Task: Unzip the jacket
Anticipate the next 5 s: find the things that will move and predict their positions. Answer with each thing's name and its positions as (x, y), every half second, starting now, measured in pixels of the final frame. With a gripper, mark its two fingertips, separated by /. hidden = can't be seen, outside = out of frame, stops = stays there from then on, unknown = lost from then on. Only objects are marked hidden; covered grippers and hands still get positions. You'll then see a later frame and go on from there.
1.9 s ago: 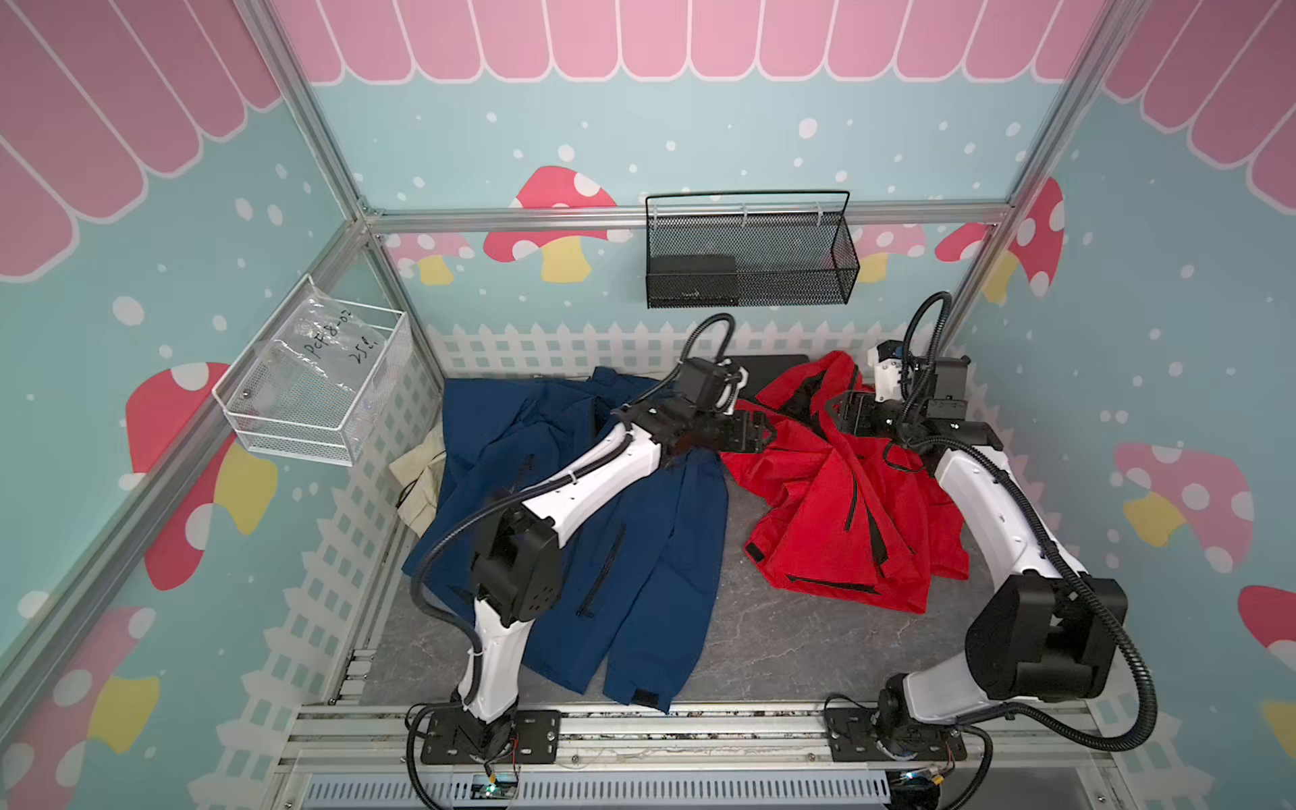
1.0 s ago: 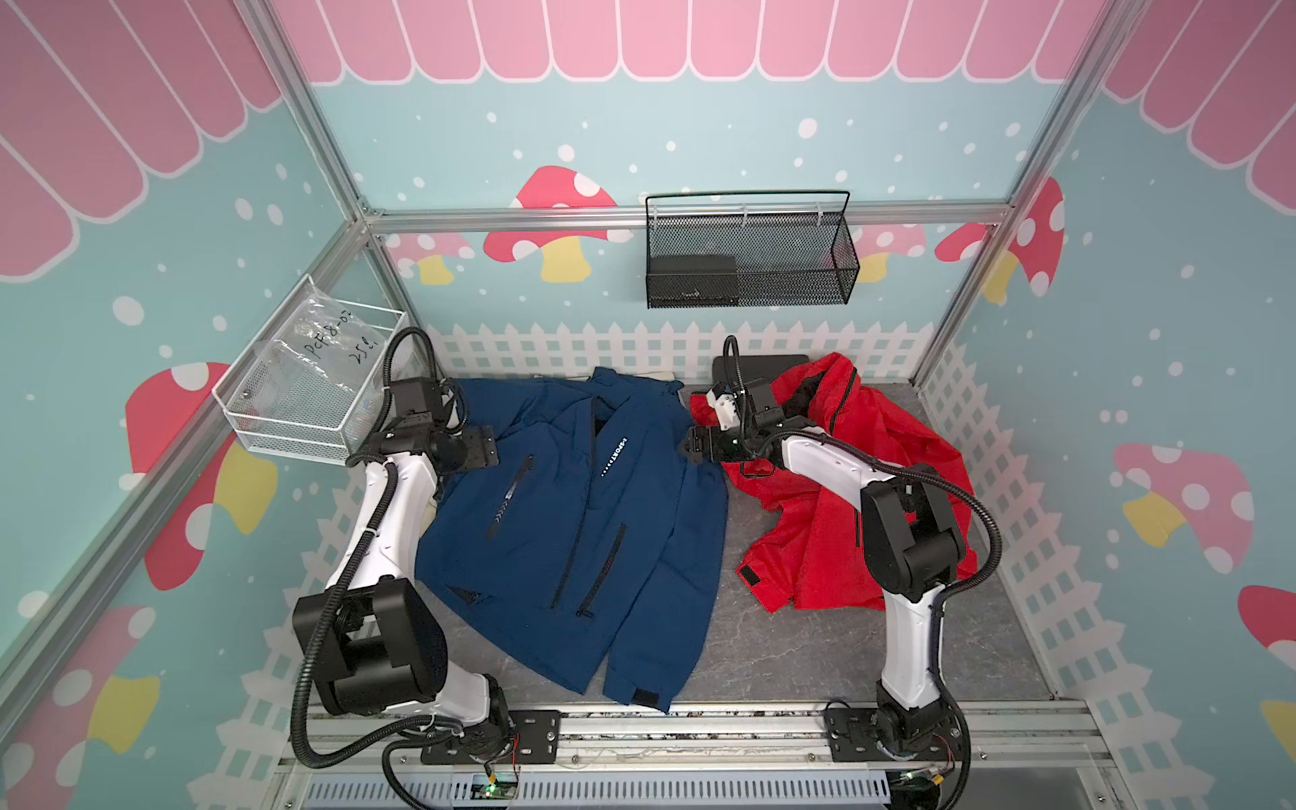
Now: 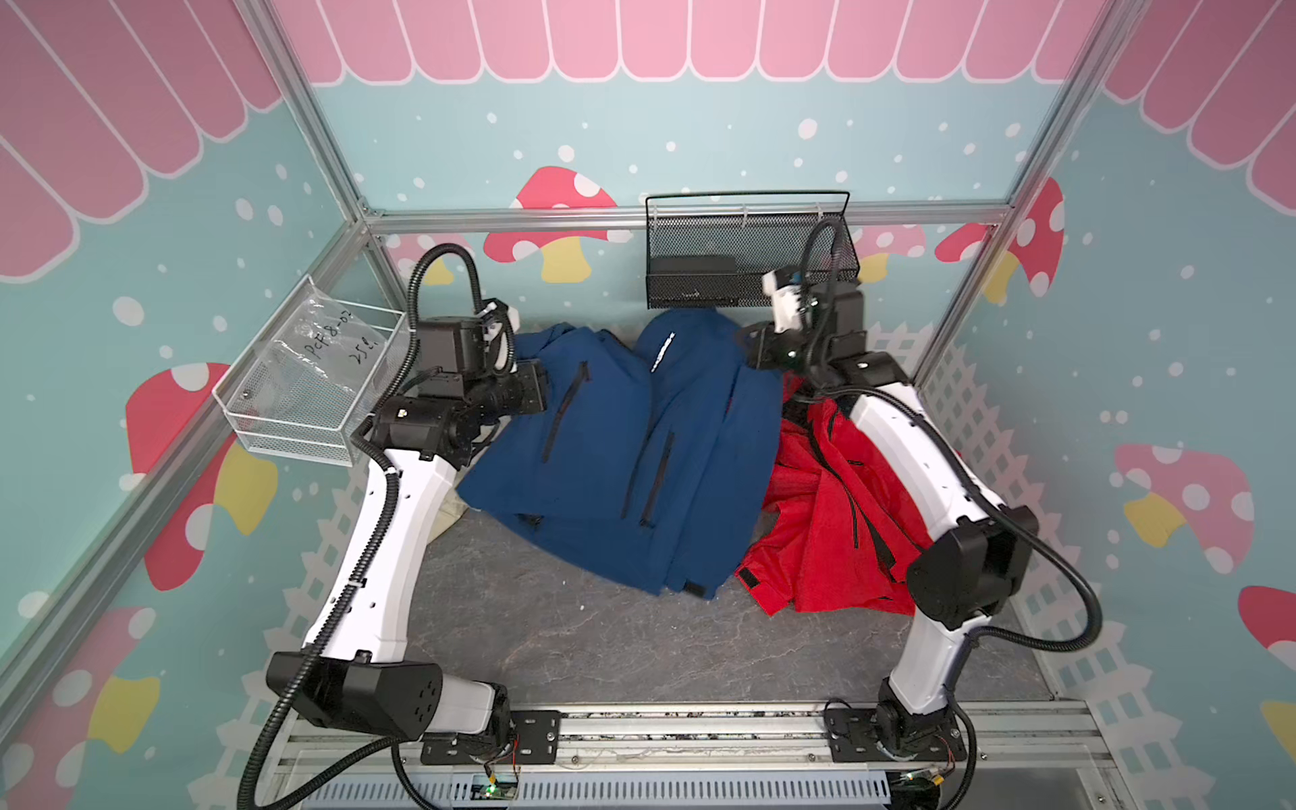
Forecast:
cream jacket with black zipper: (506, 462) (531, 454) (531, 454) (531, 454) (538, 439) (557, 402) (611, 375) (664, 505) (671, 535) (668, 525) (672, 516)
blue jacket: (638, 450) (747, 466) (734, 483) stops
red jacket: (848, 498) (867, 512) (871, 520) stops
robot's left gripper: (545, 378)/(547, 378) (684, 435)/(695, 434) (478, 418)/(527, 394) (496, 486)/(525, 448) (517, 476)/(531, 448) (553, 357)/(554, 356) (582, 246)/(584, 247) (652, 503)/(653, 503) (635, 495)/(638, 496) (629, 454)/(632, 454) (610, 450)/(622, 453)
robot's right gripper: (735, 335)/(736, 335) (815, 336)/(838, 337) (772, 349)/(814, 337) (703, 409)/(739, 404) (704, 402)/(741, 400) (712, 403)/(748, 399) (769, 384)/(796, 368) (770, 431)/(799, 417) (709, 472)/(734, 467) (703, 424)/(704, 424) (770, 440)/(773, 439)

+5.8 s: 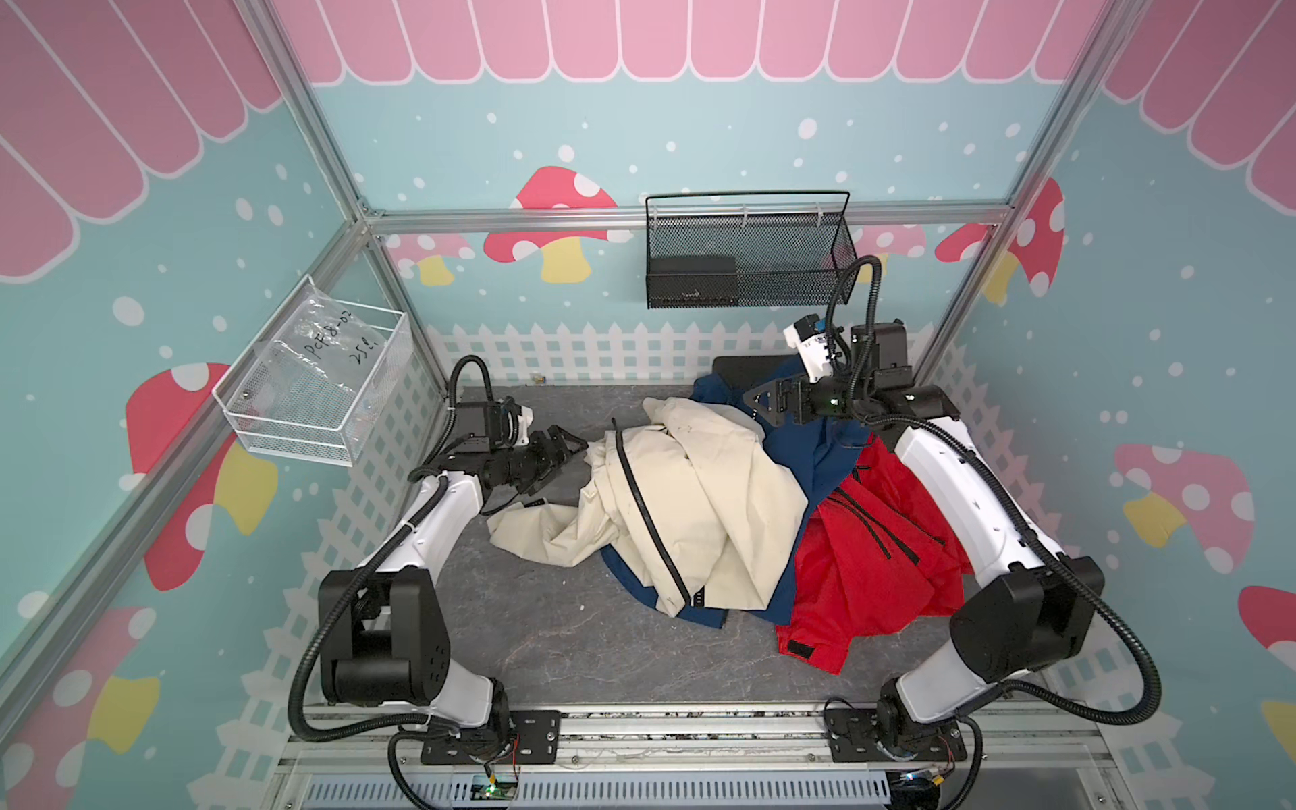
cream jacket with black zipper: (678, 502) (678, 502) (675, 482) (682, 484) (691, 511) (691, 507) (687, 504) (682, 514) (680, 523) (680, 501) (680, 461)
robot's left gripper: (561, 469)/(586, 444) (604, 457)/(611, 435) (621, 398)/(621, 398) (637, 409)/(637, 410) (652, 445)/(652, 446) (659, 440)/(659, 441) (555, 378)/(592, 388) (593, 440)/(615, 417) (647, 453)/(670, 424) (693, 387)/(693, 387) (691, 289)/(691, 289)
robot's right gripper: (745, 397)/(780, 386) (693, 409)/(723, 401) (692, 407)/(693, 407) (780, 443)/(800, 429) (735, 404)/(756, 380) (678, 443)/(690, 435) (699, 420)/(699, 420) (699, 467)/(700, 466) (681, 490)/(681, 489) (691, 476)/(691, 475) (725, 428)/(752, 385)

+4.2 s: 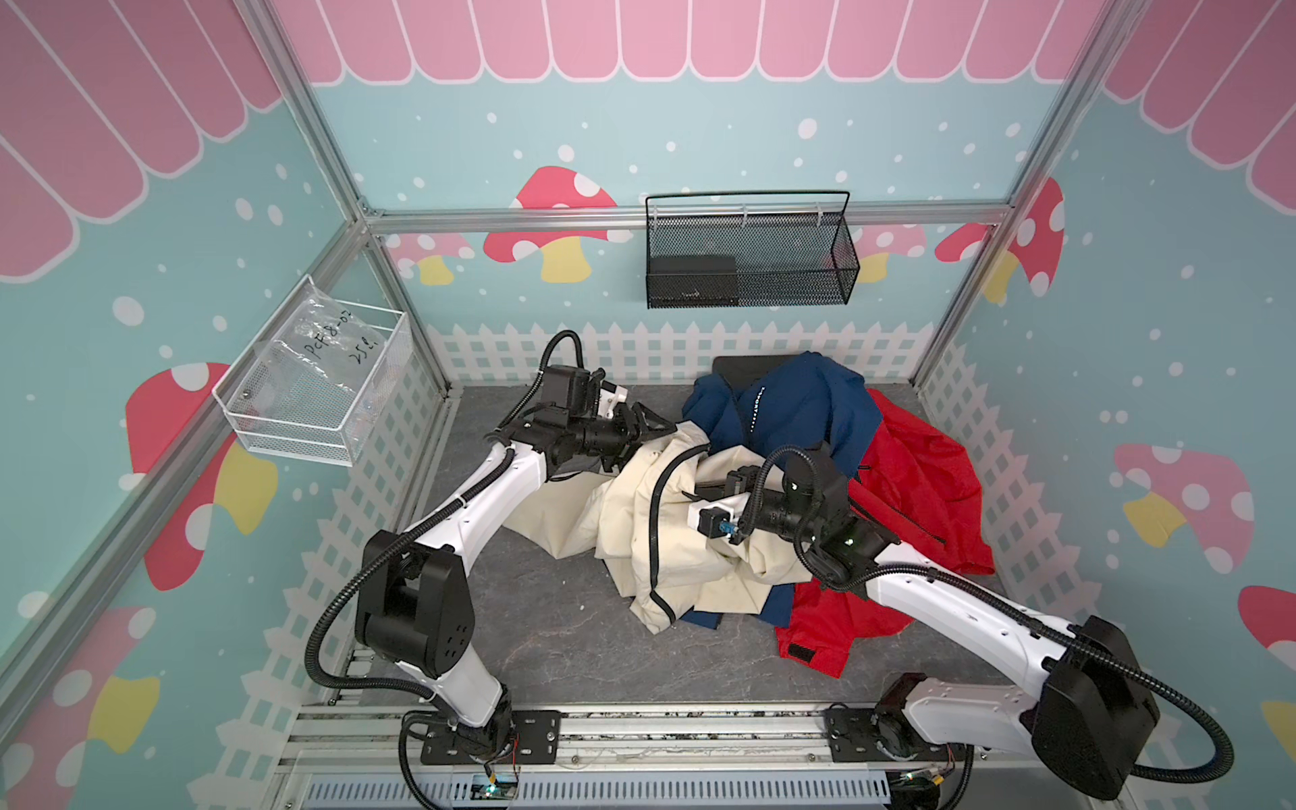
cream jacket with black zipper: (680, 524) (680, 485) (680, 445) (679, 402) (672, 347) (677, 360) (669, 448) (657, 489) (656, 493) (654, 506) (654, 506)
robot's left gripper: (660, 452)/(676, 429) (702, 353)/(703, 352) (689, 269)/(689, 269) (660, 249)/(660, 250) (600, 213)/(600, 213) (525, 184)/(526, 186) (604, 282)/(604, 282) (617, 306)/(617, 306) (634, 330)/(634, 330) (646, 352)/(647, 353) (645, 357)/(646, 358)
robot's right gripper: (683, 490)/(683, 489) (705, 451)/(709, 445) (748, 397)/(775, 353) (759, 361)/(779, 328) (775, 309)/(776, 308) (894, 258)/(896, 257) (779, 333)/(780, 332) (765, 350)/(787, 334) (724, 355)/(731, 337) (681, 344)/(687, 331) (682, 340)/(696, 329)

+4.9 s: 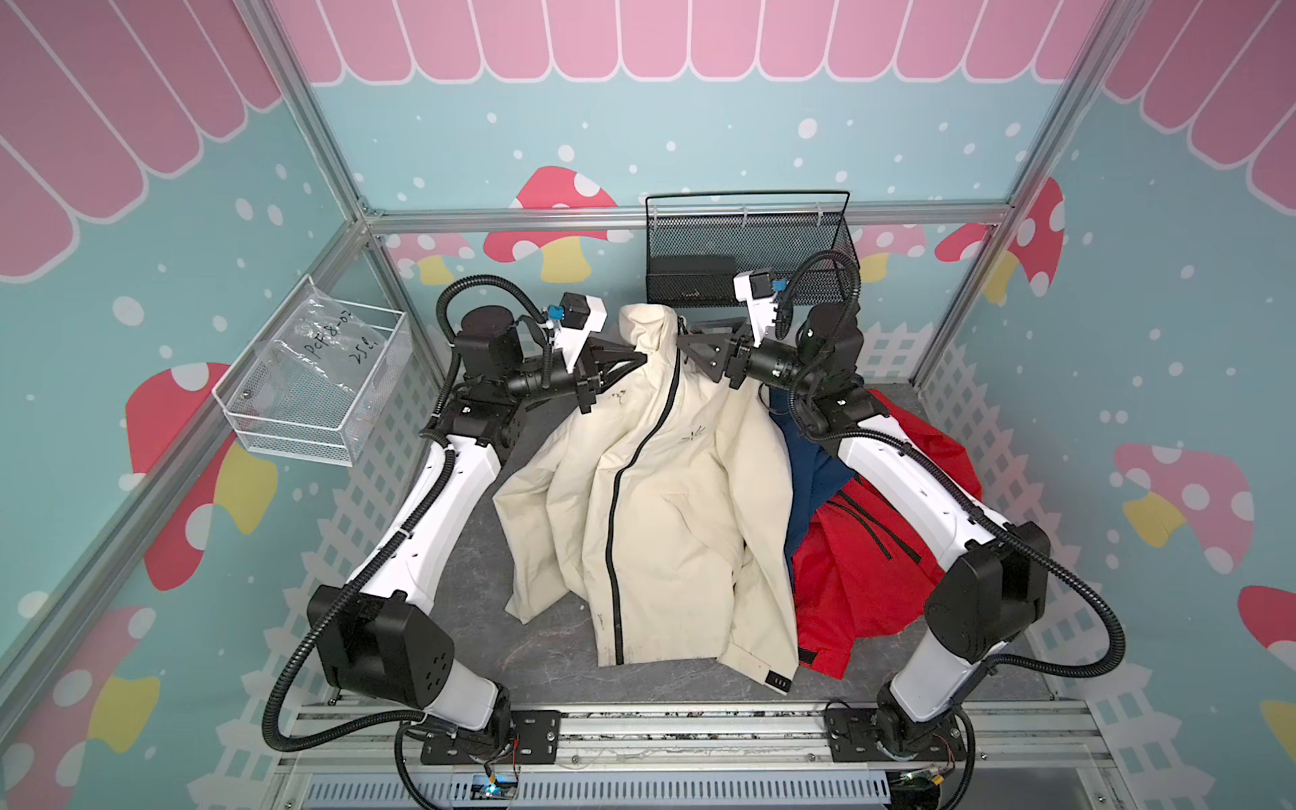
robot's left gripper: (645, 356)/(645, 357) (645, 355)/(645, 356) (644, 355)/(645, 356) (599, 308)/(626, 347) (644, 298)/(662, 352) (677, 348)/(679, 401) (677, 358)/(677, 400) (679, 387)/(678, 405) (662, 395)/(662, 396) (643, 373)/(643, 375) (614, 324)/(615, 325)
robot's right gripper: (678, 339)/(690, 328) (681, 343)/(693, 335) (679, 347)/(680, 346) (693, 344)/(694, 343) (693, 378)/(694, 377) (687, 407)/(687, 406) (685, 412)/(686, 411) (686, 419)/(686, 418) (682, 414)/(682, 413) (666, 401)/(667, 401) (655, 429)/(655, 429)

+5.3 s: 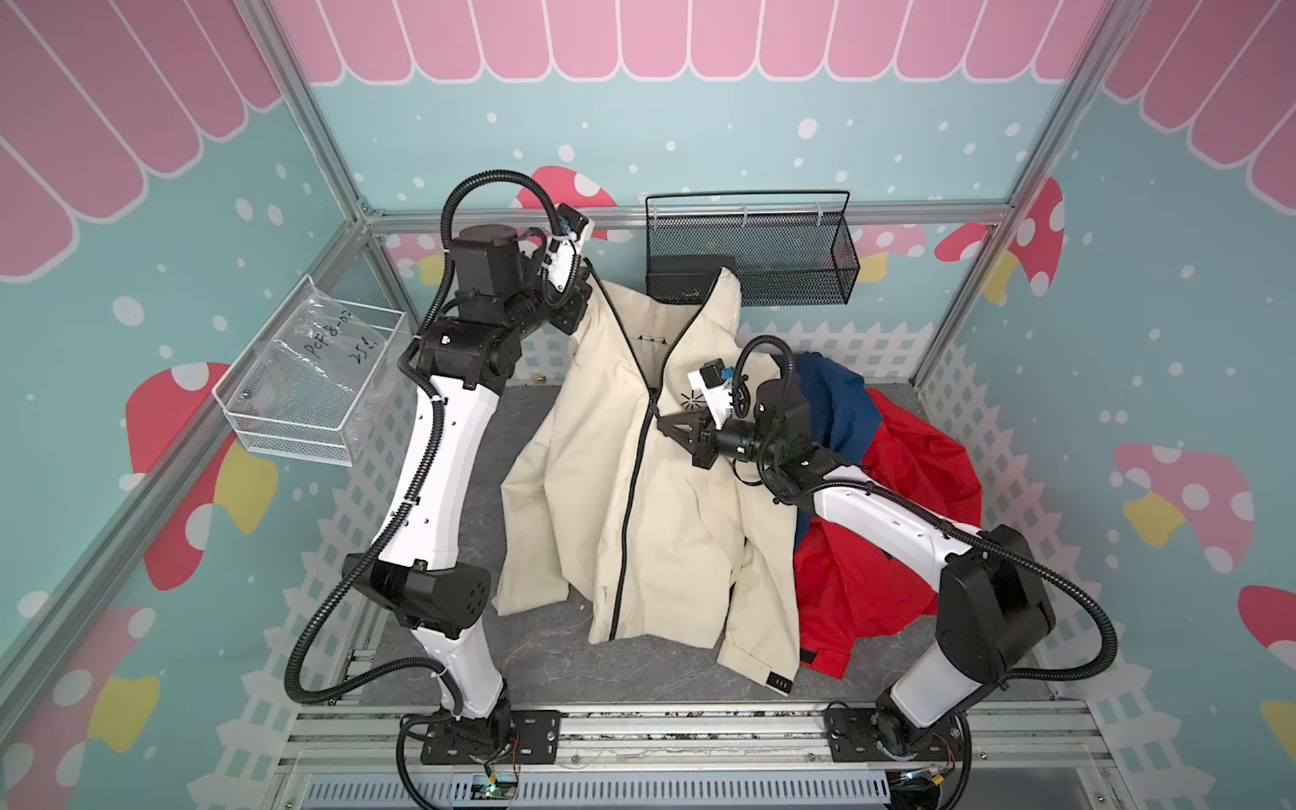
cream jacket with black zipper: (648, 478) (646, 479) (646, 483) (646, 484) (646, 484) (645, 484) (642, 487) (636, 507) (632, 529) stops
robot's left gripper: (583, 270)/(584, 271) (563, 257)/(564, 258) (559, 268)/(561, 269) (555, 264)/(556, 265) (552, 264)/(554, 264) (551, 268)/(553, 268) (532, 265)/(534, 265) (495, 289)/(551, 298) (483, 430)/(539, 423) (498, 502)/(543, 480) (501, 509)/(537, 482)
robot's right gripper: (659, 424)/(659, 424) (662, 467)/(663, 466) (655, 515)/(656, 515) (655, 536)/(656, 536) (662, 566)/(662, 565) (653, 610)/(654, 609) (682, 669)/(682, 668) (663, 616)/(679, 590) (729, 464)/(756, 452) (721, 458)/(749, 452) (716, 458)/(743, 453)

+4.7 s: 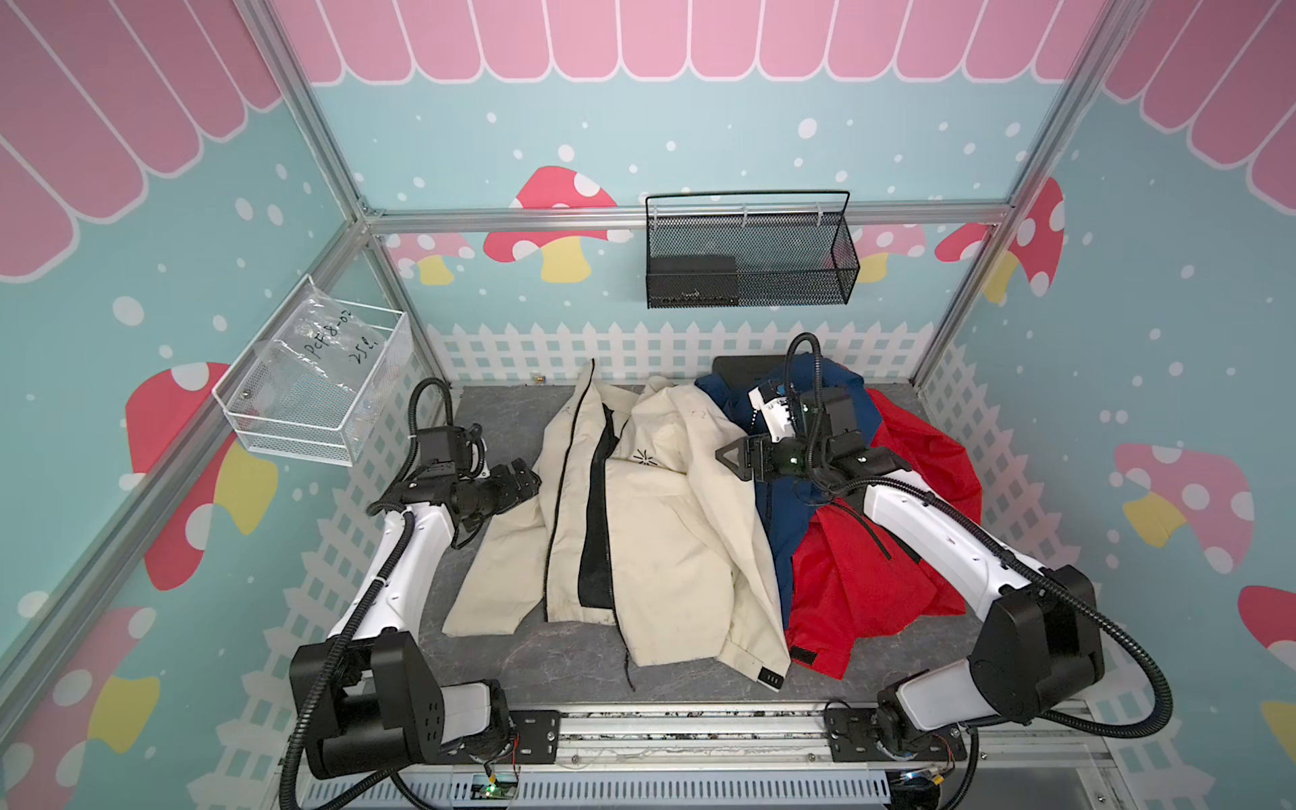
cream jacket with black zipper: (632, 529) (632, 529) (632, 529) (632, 529) (631, 528) (627, 527) (605, 523) (565, 514) stops
robot's left gripper: (496, 506)/(538, 481) (508, 507)/(540, 481) (528, 498)/(550, 477) (535, 502)/(559, 481) (545, 508)/(559, 492) (558, 496)/(559, 496) (523, 485)/(523, 485) (486, 476)/(486, 476) (482, 467)/(483, 466) stops
robot's right gripper: (717, 454)/(745, 449) (716, 458)/(743, 453) (716, 457)/(742, 453) (717, 459)/(743, 456) (722, 460)/(751, 457) (700, 482)/(719, 480) (665, 480)/(666, 479) (594, 440)/(595, 440) (572, 404)/(573, 404) (575, 405)/(576, 405) (583, 423)/(584, 423)

